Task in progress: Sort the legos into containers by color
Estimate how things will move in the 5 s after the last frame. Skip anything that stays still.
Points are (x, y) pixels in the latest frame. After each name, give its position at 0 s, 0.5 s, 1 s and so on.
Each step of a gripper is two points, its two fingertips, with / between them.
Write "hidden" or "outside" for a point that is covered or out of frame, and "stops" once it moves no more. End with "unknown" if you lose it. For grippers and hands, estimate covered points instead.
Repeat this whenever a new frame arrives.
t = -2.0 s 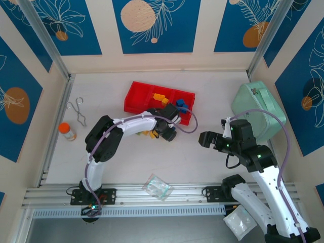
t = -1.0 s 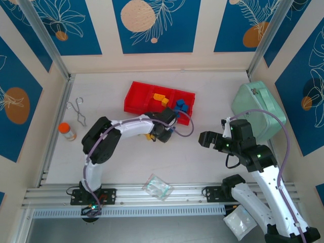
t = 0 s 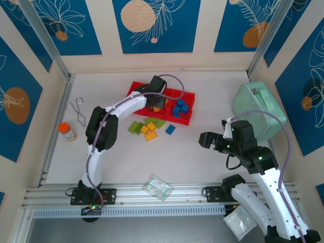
robot's left gripper: (153, 100)/(161, 103) (151, 96)/(162, 99) (155, 119)/(168, 126) (162, 126)/(176, 135) (166, 125)/(176, 132) (168, 128)/(174, 132) (169, 129)/(173, 131) (171, 116)/(175, 119) (177, 102)/(181, 104) (179, 107)/(185, 109) (176, 112)/(184, 115)

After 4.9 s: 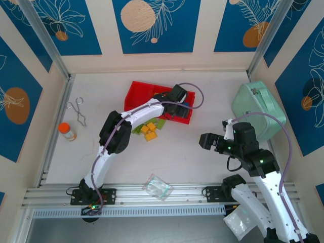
robot's left gripper: (178, 111)/(185, 113) (155, 108)/(170, 115) (143, 120)/(155, 127) (136, 123)/(146, 128) (139, 123)/(147, 127) (140, 127)/(150, 132) (141, 127)/(151, 132) (144, 126)/(152, 130) (144, 128)/(150, 131) (141, 121)/(148, 123) (150, 98)/(157, 100)

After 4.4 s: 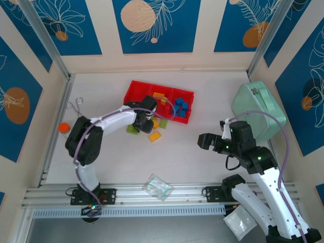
long yellow lego brick: (155, 136) (155, 136) (155, 136) (155, 136) hidden hidden hidden hidden hidden (157, 99) (160, 104)
robot's left gripper: (141, 126)/(147, 129) (147, 101)/(154, 102) (153, 98)/(160, 100) (148, 98)/(160, 101) (140, 112)/(153, 116) (147, 135)/(157, 143) (151, 133)/(159, 141) (152, 135)/(155, 138) (145, 115)/(149, 117) (154, 95)/(159, 96) (153, 95)/(161, 97)

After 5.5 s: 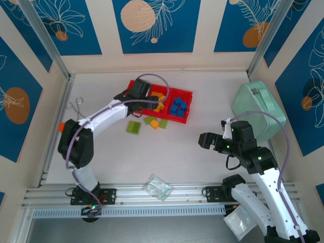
small yellow lego brick: (154, 124) (154, 124) hidden hidden hidden hidden hidden hidden hidden hidden (154, 99)
robot's left gripper: (141, 100)/(154, 101) (141, 119)/(158, 115) (141, 124)/(157, 118) (147, 123)/(159, 120) (150, 124)/(160, 121) (143, 129)/(151, 127) (144, 129)/(149, 128) (144, 108)/(150, 108) (151, 94)/(156, 94) (149, 95)/(161, 95) (138, 104)/(156, 105)

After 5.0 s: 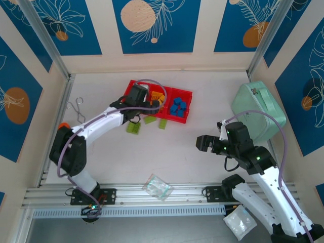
green lego brick: (163, 124) hidden hidden hidden hidden hidden hidden hidden hidden hidden (139, 97)
robot's left gripper: (138, 104)/(156, 106) (151, 122)/(167, 128) (157, 121)/(173, 127) (157, 123)/(168, 127) (160, 125)/(165, 127) (144, 135)/(149, 138) (130, 107)/(135, 107) (132, 93)/(138, 93) (132, 94)/(140, 95) (127, 100)/(136, 100) (116, 124)/(127, 124)

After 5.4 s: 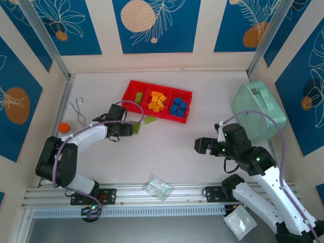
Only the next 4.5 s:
green lego brick: hidden hidden hidden hidden (135, 126) hidden hidden hidden hidden (139, 94)
green lego brick: (136, 128) hidden hidden (144, 127) (144, 127) (144, 127) (147, 131) stops
robot's left gripper: (119, 131)/(130, 131) (127, 131)/(138, 132) (138, 128)/(148, 130) (124, 123)/(137, 123) (122, 128)/(135, 123) (122, 130)/(136, 123) (122, 131)/(132, 126) (124, 130)/(128, 129) (130, 107)/(135, 107) (137, 89)/(142, 89)

